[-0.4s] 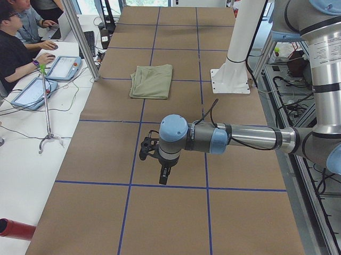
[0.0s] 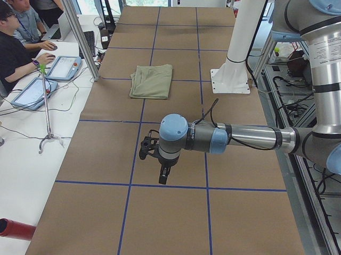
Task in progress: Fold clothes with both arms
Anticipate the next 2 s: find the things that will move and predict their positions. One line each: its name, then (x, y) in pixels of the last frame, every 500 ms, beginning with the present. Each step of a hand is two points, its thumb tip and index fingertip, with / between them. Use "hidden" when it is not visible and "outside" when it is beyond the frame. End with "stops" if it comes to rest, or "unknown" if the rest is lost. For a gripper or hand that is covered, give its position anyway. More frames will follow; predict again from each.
hand of person in black shirt on the right: outside outside (67, 47)/(73, 44) (70, 49)/(76, 46) (73, 52)/(79, 49)

